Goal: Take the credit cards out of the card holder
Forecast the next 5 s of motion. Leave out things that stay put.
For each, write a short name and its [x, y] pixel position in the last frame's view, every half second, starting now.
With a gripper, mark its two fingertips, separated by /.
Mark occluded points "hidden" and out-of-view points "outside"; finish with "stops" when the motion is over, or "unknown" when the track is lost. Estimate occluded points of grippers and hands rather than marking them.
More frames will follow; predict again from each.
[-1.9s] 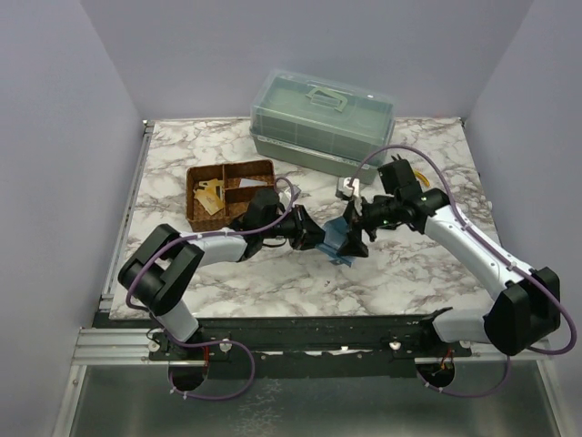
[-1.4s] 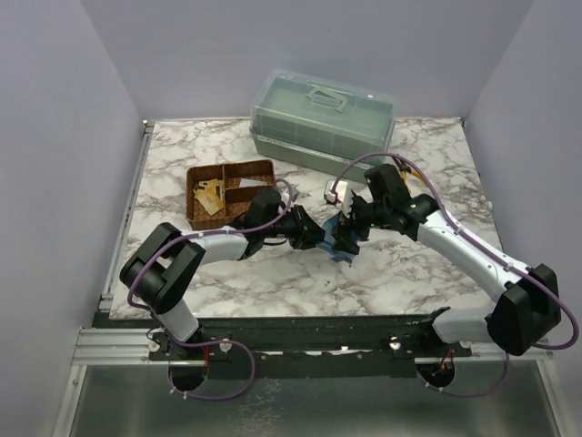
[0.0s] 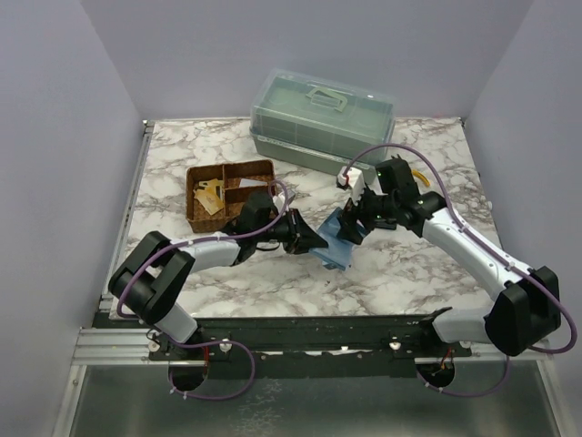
blue card holder: [335, 239] [333, 233] [332, 224] [332, 218] [334, 215] [336, 212] [338, 209] stops
robot's left gripper: [326, 245]/[327, 244] [325, 240]/[326, 239] [319, 247]/[325, 234] [278, 215]/[282, 218] [294, 218]/[300, 214] [316, 223]/[324, 215] [320, 217]/[326, 209] [320, 218]/[326, 208] [325, 214]/[333, 202] [336, 204]/[343, 194] [329, 218]/[336, 206]
robot's right gripper: [338, 235]/[351, 211] [344, 233]/[351, 219] [345, 221]/[345, 220] [350, 211]/[350, 211] [352, 207]/[352, 207] [352, 207]/[352, 207] [352, 208]/[352, 208] [352, 208]/[352, 208] [352, 208]/[352, 208] [352, 209]/[352, 209] [350, 221]/[350, 220]

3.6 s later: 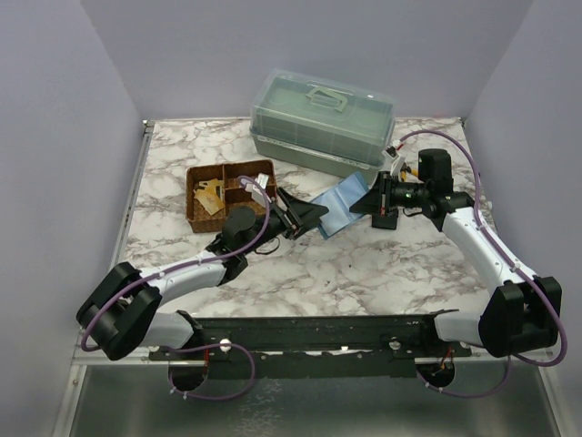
robot's left gripper: [320, 218]/[327, 208] [326, 212]/[334, 200] [338, 203]/[344, 193] [326, 224]/[334, 211] [325, 238]/[332, 223] [328, 234]/[333, 220] [329, 231]/[334, 218] [316, 230]/[327, 217] [287, 211]/[302, 219] [283, 200]/[300, 219] [311, 218]/[327, 246]
robot's right gripper: [352, 208]/[352, 208] [352, 208]/[352, 208] [352, 209]/[352, 209] [349, 223]/[349, 223] [339, 234]/[340, 234] [337, 239]/[342, 239] [334, 241]/[344, 242] [340, 242]/[340, 243] [343, 218]/[343, 217] [349, 184]/[349, 182] [348, 193]/[348, 191]

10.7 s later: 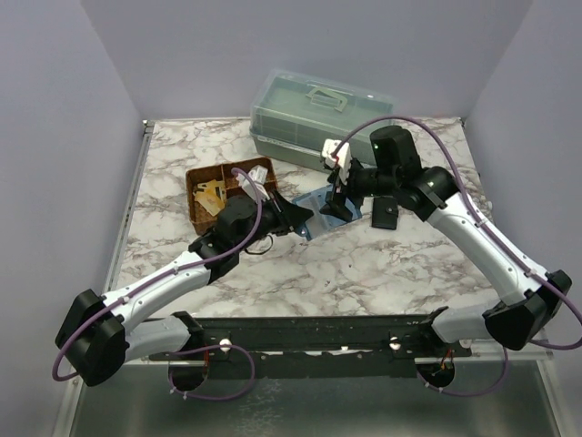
blue card holder: [326, 211] [325, 220] [324, 229] [324, 238] [323, 247] [323, 252] stops
robot's left gripper: [310, 213]/[312, 213] [313, 219]/[314, 219] [310, 228]/[311, 227] [307, 245]/[309, 243] [306, 251]/[308, 250] [307, 251]/[313, 245] [312, 249]/[317, 244] [316, 245]/[321, 240] [312, 249]/[317, 243] [301, 258]/[310, 251] [299, 257]/[310, 247]
robot's right gripper: [320, 210]/[328, 181] [330, 254]/[322, 220] [332, 271]/[326, 239] [322, 276]/[321, 247] [315, 267]/[321, 253] [313, 261]/[322, 258] [316, 256]/[324, 258] [320, 251]/[326, 257] [321, 249]/[327, 250] stops

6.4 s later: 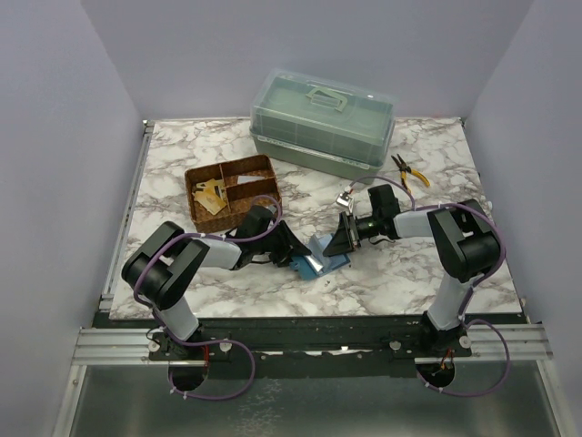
blue card holder: [319, 257] [318, 258] [317, 259] [316, 260] [315, 261] [314, 263] [313, 264] [312, 265] stops
robot's left gripper: [303, 258]/[310, 252] [302, 259]/[311, 251] [301, 260]/[310, 251] [299, 261]/[308, 252] [299, 261]/[308, 252] [297, 262]/[308, 251] stops
robot's right gripper: [324, 253]/[325, 254] [324, 255]/[325, 255] [325, 257]/[325, 257] [323, 255]/[323, 256] [324, 257]/[324, 258] [323, 258]/[323, 258] [316, 264]/[316, 264] stops

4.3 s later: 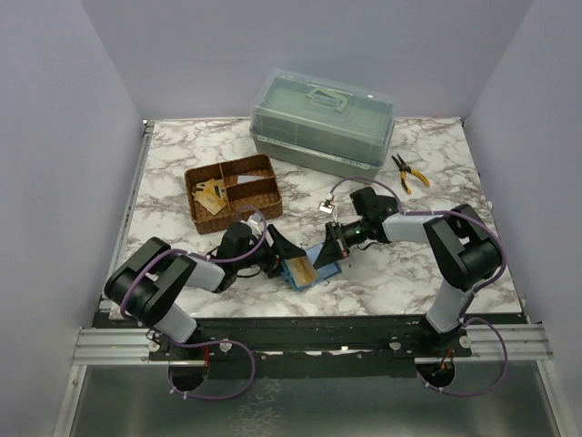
blue card holder: [311, 267] [310, 267] [310, 267] [309, 268] [308, 268] [307, 269] [305, 270] [304, 270] [303, 270] [300, 271] [297, 272]
robot's right gripper: [314, 266]/[314, 266] [314, 266]/[314, 266] [314, 267]/[314, 267] [313, 267]/[313, 267] [312, 266]/[314, 264] [321, 275]/[321, 253] [319, 283]/[320, 259] [319, 281]/[321, 259] [318, 280]/[320, 258] [316, 281]/[317, 256] [311, 288]/[312, 265]

